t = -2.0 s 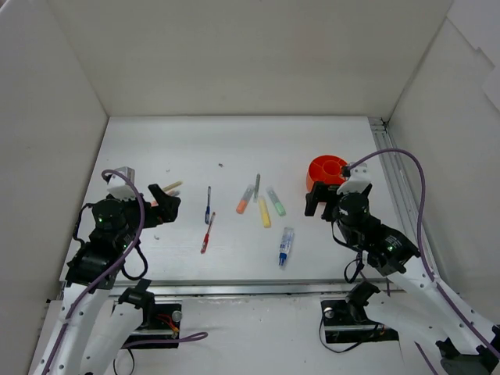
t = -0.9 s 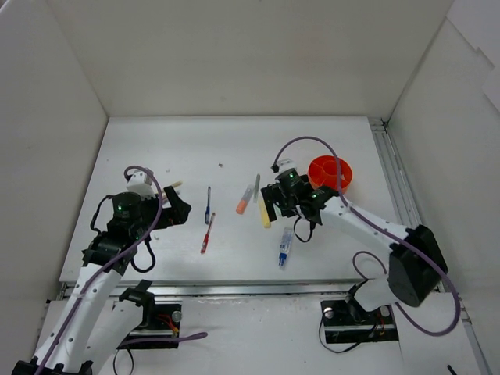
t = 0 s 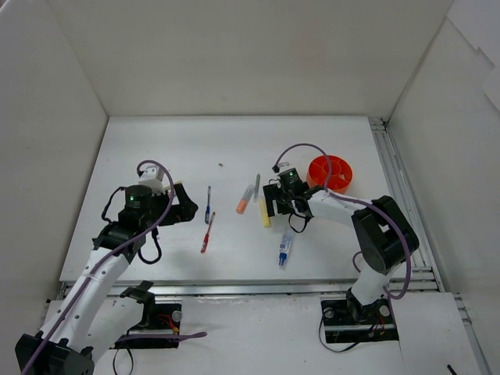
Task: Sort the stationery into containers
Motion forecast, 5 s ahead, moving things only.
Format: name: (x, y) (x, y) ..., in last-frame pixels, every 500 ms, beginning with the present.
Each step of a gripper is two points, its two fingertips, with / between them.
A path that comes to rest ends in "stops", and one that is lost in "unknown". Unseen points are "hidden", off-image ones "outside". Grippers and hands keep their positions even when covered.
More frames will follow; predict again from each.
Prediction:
green highlighter: hidden hidden (274, 202) (252, 212) (243, 213) (238, 207) (238, 204) (233, 201) (234, 192) (233, 187) (231, 186)
robot's left gripper: (172, 209)/(196, 206) (174, 209)/(198, 206) (178, 207)/(202, 205) (216, 205)/(234, 212) (226, 202)/(243, 208) (233, 202)/(237, 203) (237, 200)/(238, 201) (229, 198)/(230, 198) (228, 187)/(229, 186) stops
robot's right gripper: (269, 211)/(288, 207) (278, 212)/(285, 210) (277, 213)/(281, 211) (258, 225)/(260, 221) (252, 222)/(254, 218) (249, 219)/(251, 215) (248, 218)/(251, 214) (244, 224)/(261, 205) (242, 206)/(264, 197) (242, 187)/(257, 187) (235, 190)/(244, 191)

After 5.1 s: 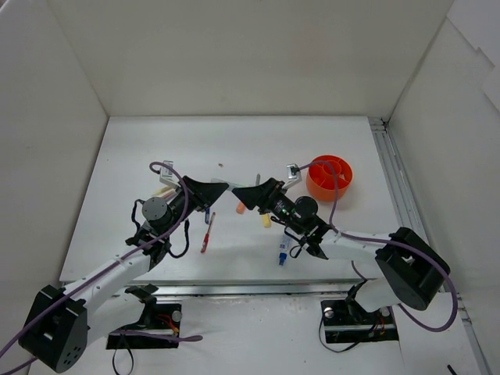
green highlighter: (231, 186) (230, 190) (232, 189) (244, 188) (298, 159) hidden (319, 177) hidden (322, 179) hidden hidden
robot's left gripper: (226, 184)/(226, 184) (224, 188)/(225, 188) (224, 189)/(226, 187) (214, 189)/(228, 183) (187, 190)/(212, 185) (182, 196)/(208, 191) (185, 195)/(210, 191) (190, 197)/(214, 194) (189, 198)/(213, 195) (187, 200)/(212, 197) (184, 209)/(208, 207)
robot's right gripper: (235, 190)/(244, 191) (235, 194)/(238, 194) (237, 194)/(239, 194) (244, 191)/(245, 191) (290, 157)/(293, 157) (329, 181)/(332, 181) (318, 176)/(321, 175) (318, 169)/(321, 169) (313, 172)/(323, 169) (291, 182)/(316, 171) (258, 226)/(282, 215)

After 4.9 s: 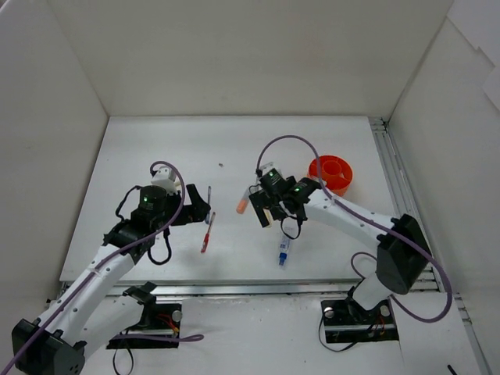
yellow highlighter: (264, 212) (264, 212) hidden (273, 202) (273, 201) (273, 200) (273, 199) (273, 198) (272, 197) (274, 194) hidden
robot's left gripper: (184, 208)/(209, 206) (183, 210)/(207, 208) (183, 210)/(207, 208) (183, 211)/(207, 208) (184, 212)/(208, 209) (182, 215)/(206, 213) (180, 221)/(204, 219) (176, 224)/(200, 221) stops
robot's right gripper: (266, 219)/(290, 208) (260, 223)/(283, 214) (271, 216)/(287, 212) (280, 204)/(304, 202) (264, 194)/(288, 202) (267, 185)/(285, 202) (269, 187)/(284, 206) (281, 189)/(291, 200) (283, 187)/(288, 191) (285, 186)/(288, 188) (290, 155)/(295, 156)

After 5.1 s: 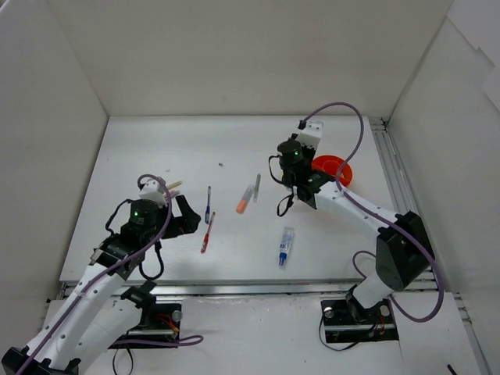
yellow highlighter: hidden hidden hidden (331, 170) hidden (322, 186) (321, 186) (320, 186) hidden hidden hidden
robot's left gripper: (174, 221)/(199, 217) (173, 221)/(199, 216) (171, 219)/(197, 214) (172, 220)/(197, 214) (171, 219)/(197, 213) (170, 219)/(196, 213) (169, 225)/(195, 219) (166, 231)/(191, 224) stops
robot's right gripper: (298, 149)/(302, 151) (328, 137)/(332, 139) (332, 144)/(336, 146) (326, 153)/(329, 154) (323, 154)/(331, 158) (277, 154)/(304, 149) (247, 221)/(250, 196) (244, 209)/(245, 184) (245, 201)/(247, 178) (241, 205)/(240, 183) (241, 206)/(240, 195)

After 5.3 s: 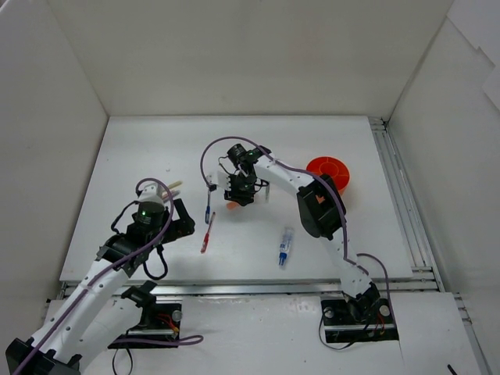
orange highlighter: (240, 200) (242, 194) (256, 174) (296, 147) (315, 156) (314, 159) (314, 162) hidden hidden hidden hidden
grey pen: (267, 189) (279, 190) (290, 190) (297, 190) stops
robot's right gripper: (241, 205)/(241, 199) (240, 205)/(240, 201) (251, 163)/(254, 159) (301, 152)/(305, 151) (310, 154)/(314, 154) (309, 159)/(313, 159) (311, 166)/(316, 165) (312, 166)/(321, 166) (311, 163)/(325, 162) (294, 152)/(314, 149) (295, 167)/(313, 160)

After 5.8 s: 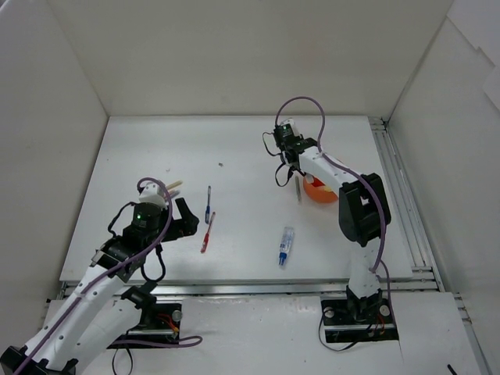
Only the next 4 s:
orange highlighter: hidden hidden (318, 159) (318, 161) (318, 164) (319, 169) (312, 175) stops
robot's right gripper: (302, 164)/(306, 162) (308, 161)/(312, 160) (316, 156)/(320, 155) (314, 149)/(319, 149) (314, 158)/(319, 157) (316, 164)/(320, 163) (312, 168)/(326, 166) (313, 163)/(333, 160) (289, 166)/(312, 156)

